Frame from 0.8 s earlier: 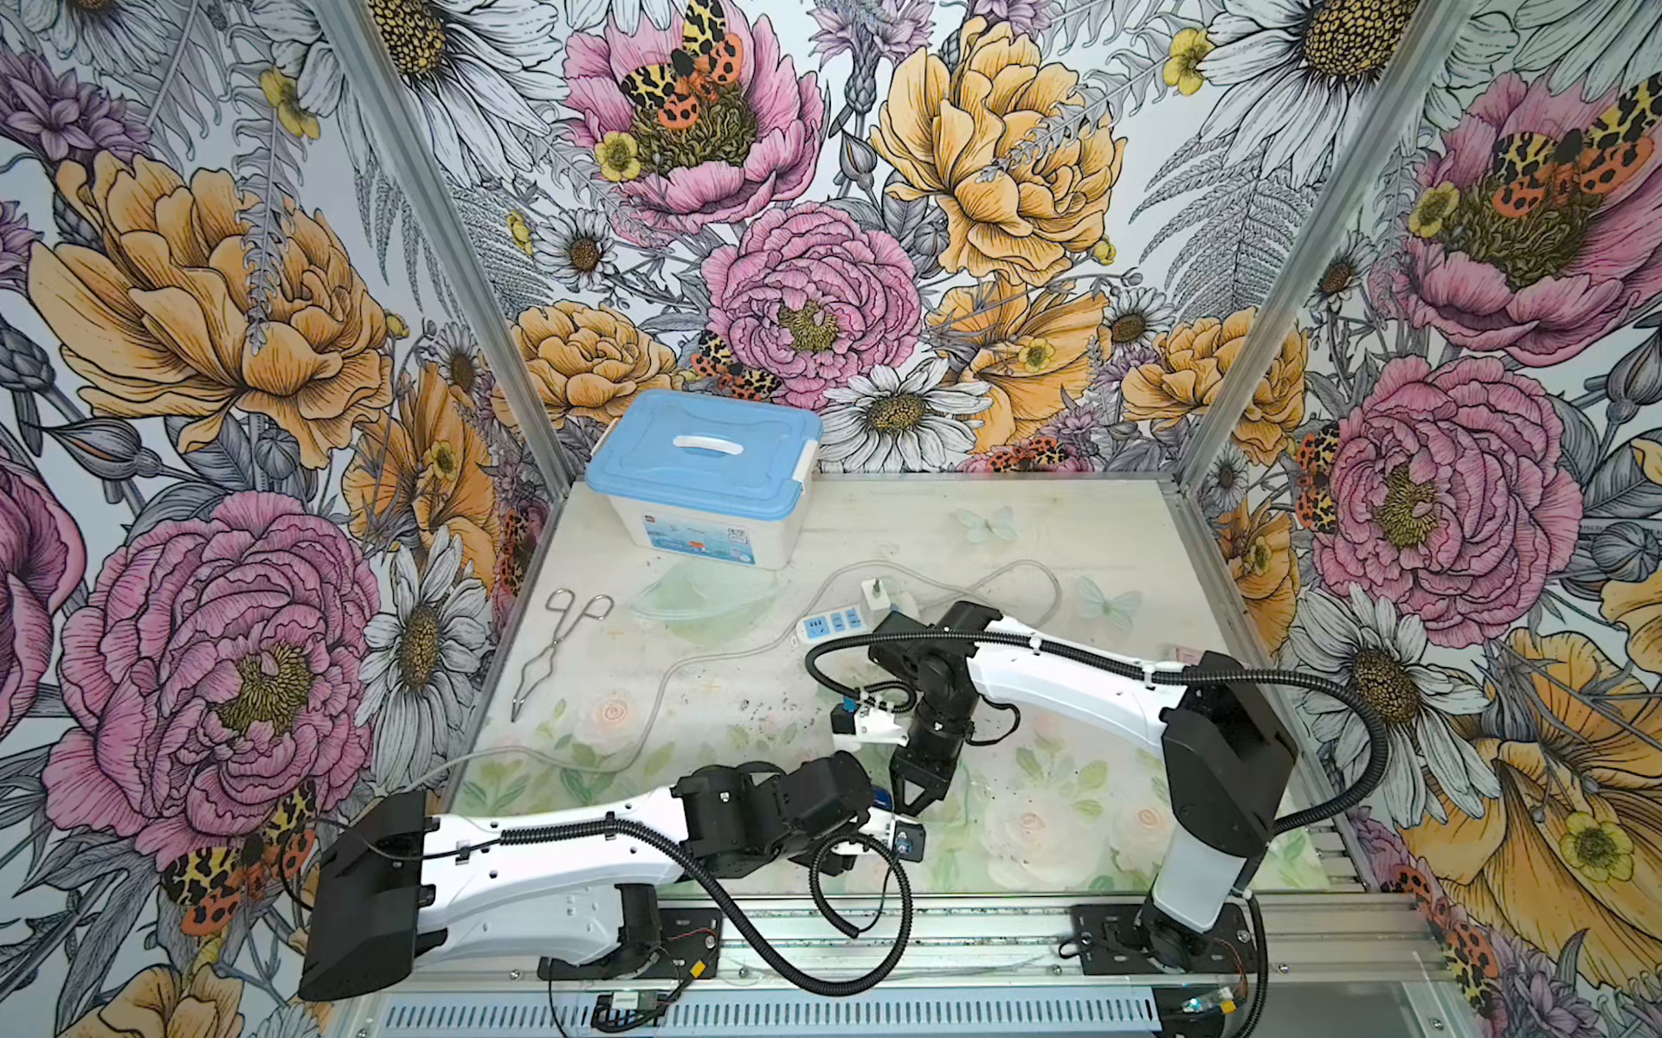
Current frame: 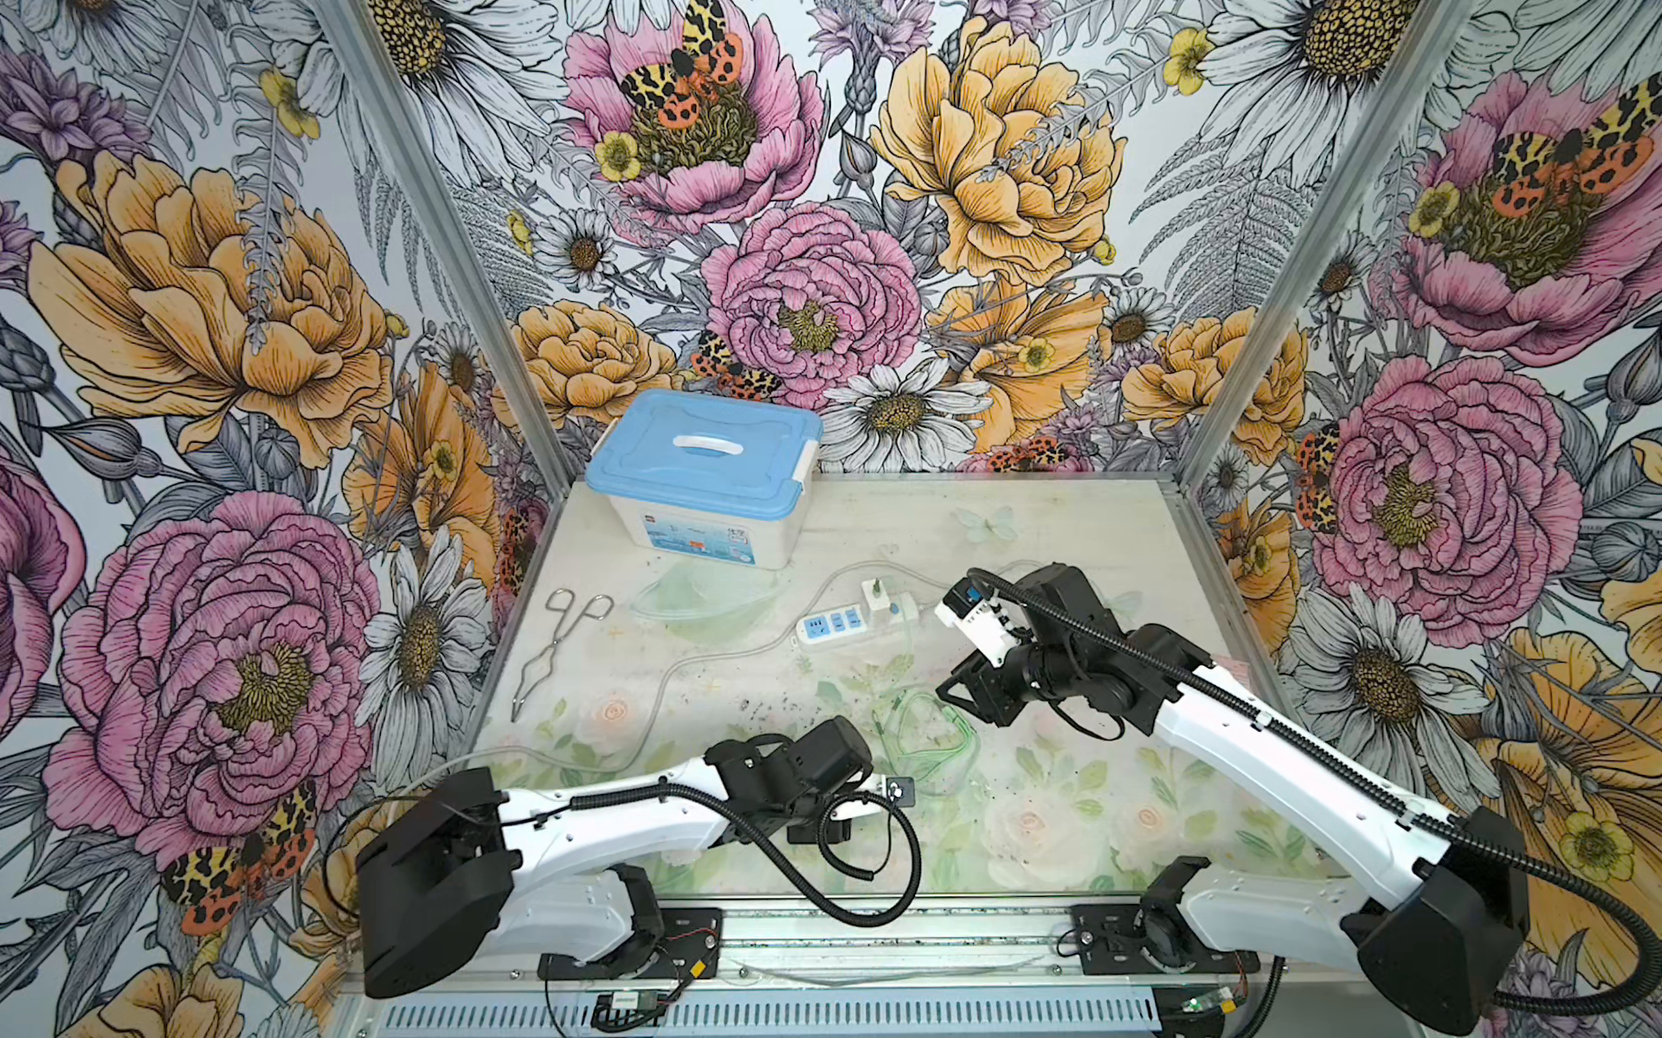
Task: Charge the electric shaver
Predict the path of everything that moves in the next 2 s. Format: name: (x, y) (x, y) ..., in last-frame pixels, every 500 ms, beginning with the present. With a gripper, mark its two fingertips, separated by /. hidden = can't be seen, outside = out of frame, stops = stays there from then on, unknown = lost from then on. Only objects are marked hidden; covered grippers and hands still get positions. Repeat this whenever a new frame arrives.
robot's left gripper: (844, 771)/(845, 815) (853, 751)/(855, 800) (828, 672)/(859, 740) (576, 631)/(650, 609) (611, 619)/(677, 605)
robot's right gripper: (939, 693)/(956, 676) (969, 652)/(993, 641) (1006, 619)/(1072, 608) (1093, 634)/(1164, 645) (1101, 597)/(1170, 610)

